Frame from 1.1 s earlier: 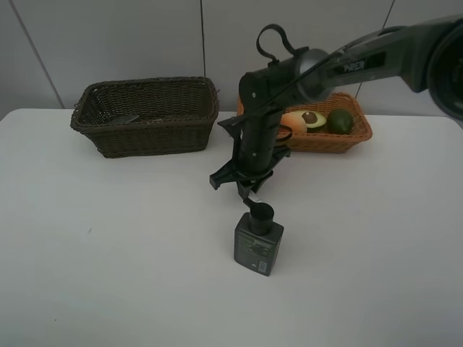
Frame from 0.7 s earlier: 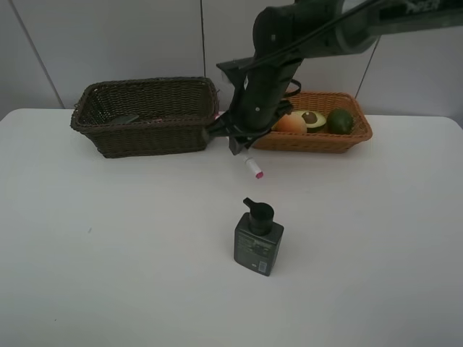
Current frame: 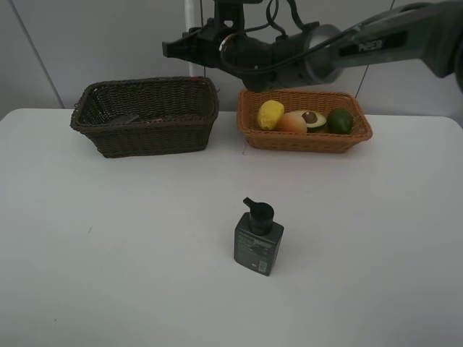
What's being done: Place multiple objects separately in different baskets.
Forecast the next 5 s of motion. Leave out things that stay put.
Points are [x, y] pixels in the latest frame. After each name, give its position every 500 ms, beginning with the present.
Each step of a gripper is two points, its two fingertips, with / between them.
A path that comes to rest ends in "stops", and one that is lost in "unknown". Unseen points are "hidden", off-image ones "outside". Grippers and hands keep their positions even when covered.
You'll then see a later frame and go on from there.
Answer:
white marker with pink cap: [191, 38] [185, 93] [158, 115] [151, 120] [151, 120] [151, 120] [151, 120] [151, 120] [151, 120] [151, 120] [149, 117]
dark pump bottle: [258, 239] [258, 239] [258, 239] [258, 239] [258, 239] [258, 239] [258, 239] [258, 239] [228, 149] [196, 56] [184, 90]
black robot gripper: [163, 50]/[169, 48] [169, 71]/[165, 55] [214, 102]/[255, 86] [263, 173]/[305, 145] [262, 207]/[296, 184] [248, 229]/[275, 215] [239, 243]/[263, 240] [239, 244]/[265, 253] [209, 149]/[237, 158] [177, 50]/[207, 58] [168, 80]/[188, 84]

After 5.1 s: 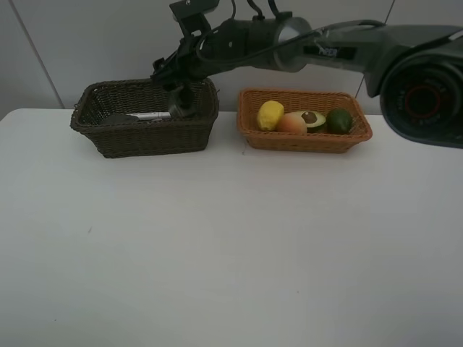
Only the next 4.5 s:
dark pump bottle: [182, 99] [187, 109] stops
black robot gripper: [166, 89]/[184, 91] [205, 45]/[235, 33] [334, 79]/[383, 78] outside outside outside outside outside outside outside

